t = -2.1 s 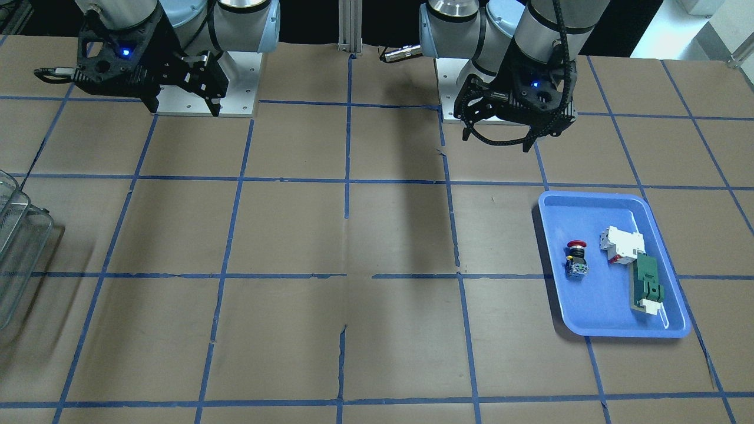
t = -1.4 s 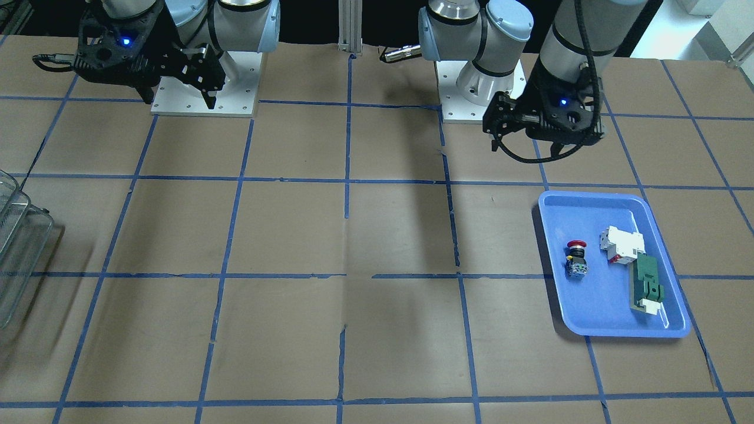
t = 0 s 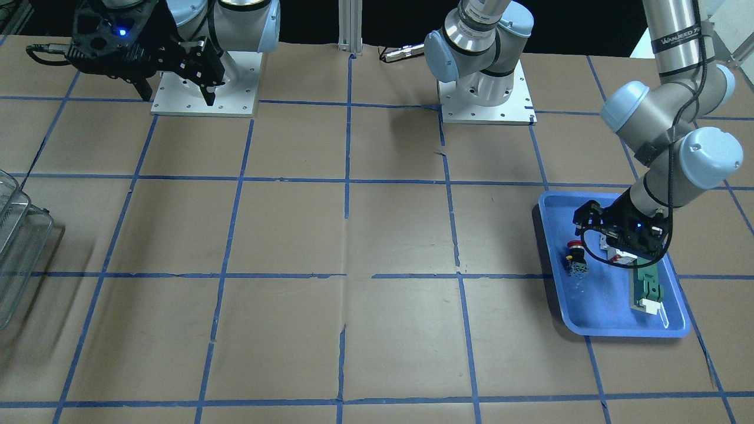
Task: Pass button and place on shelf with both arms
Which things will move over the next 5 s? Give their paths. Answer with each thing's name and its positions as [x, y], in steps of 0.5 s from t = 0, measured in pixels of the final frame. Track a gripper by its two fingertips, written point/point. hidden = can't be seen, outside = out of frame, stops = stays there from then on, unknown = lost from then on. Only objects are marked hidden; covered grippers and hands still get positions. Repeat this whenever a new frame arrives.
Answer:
red-capped push button: [576, 258] [576, 258] [576, 258] [541, 257] [495, 255] [449, 252] [360, 218] [293, 189] [265, 170] [249, 158] [249, 155]
robot's left gripper: [612, 250]/[572, 236] [598, 257]/[563, 240] [590, 256]/[564, 244] [586, 257]/[571, 248] [564, 272]/[551, 257] [472, 259]/[465, 242] [370, 228]/[368, 210] [302, 196]/[302, 178] [276, 178]/[278, 161] [271, 178]/[274, 162] [272, 173]/[274, 157]
robot's right gripper: [208, 102]/[150, 97] [207, 106]/[149, 102] [212, 108]/[155, 106] [218, 110]/[162, 108] [228, 116]/[177, 111] [224, 141]/[193, 126] [226, 159]/[213, 131] [238, 172]/[231, 141] [222, 179]/[223, 144] stops

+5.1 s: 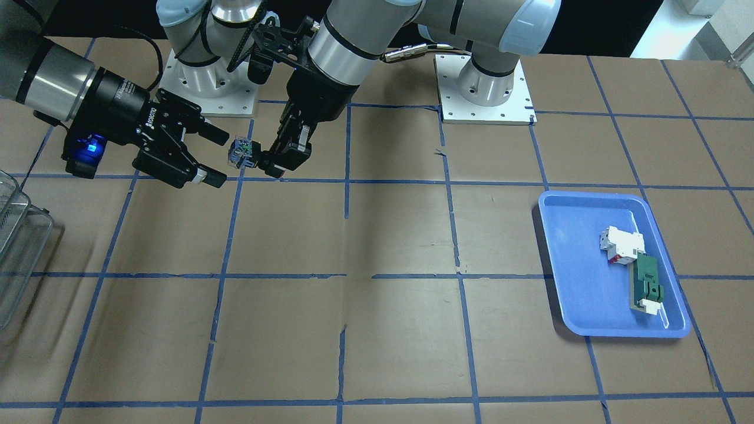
red-capped push button: [249, 154] [249, 154] [249, 154] [249, 153] [250, 153] [252, 152] [253, 152] [253, 152] [228, 156] [182, 164] [135, 173]
robot's left gripper: [272, 173]/[274, 156] [272, 172]/[274, 155] [272, 172]/[274, 155] [272, 172]/[274, 155] [272, 173]/[274, 157] [273, 174]/[275, 158] [274, 175]/[275, 158] [276, 181]/[279, 146] [287, 183]/[288, 142] [354, 186]/[342, 141] [449, 195]/[420, 152]
robot's right gripper: [224, 180]/[227, 141] [233, 177]/[236, 139] [245, 176]/[247, 138] [251, 176]/[251, 139] [254, 174]/[254, 142] [259, 168]/[259, 149] [260, 167]/[260, 148] [259, 167]/[259, 148] [255, 168]/[255, 150] [222, 176]/[219, 160] [136, 177]/[127, 165]

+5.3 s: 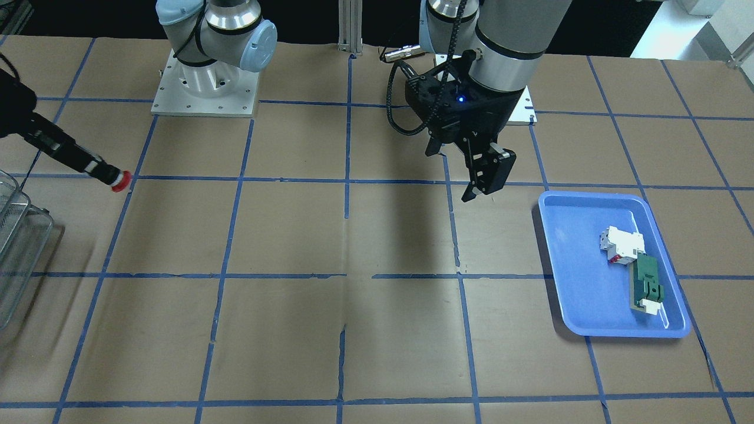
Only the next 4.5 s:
robot's left gripper: [477, 199]/[440, 159] [512, 194]/[462, 163] [538, 180]/[479, 166] [531, 162]/[473, 158] [518, 150]/[464, 152] [526, 136]/[472, 140] [534, 144]/[480, 148] [542, 150]/[488, 155] stops
robot's right gripper: [78, 168]/[63, 158] outside outside outside outside outside outside [46, 151]/outside [176, 134]/[117, 132] [210, 121]/[153, 118]

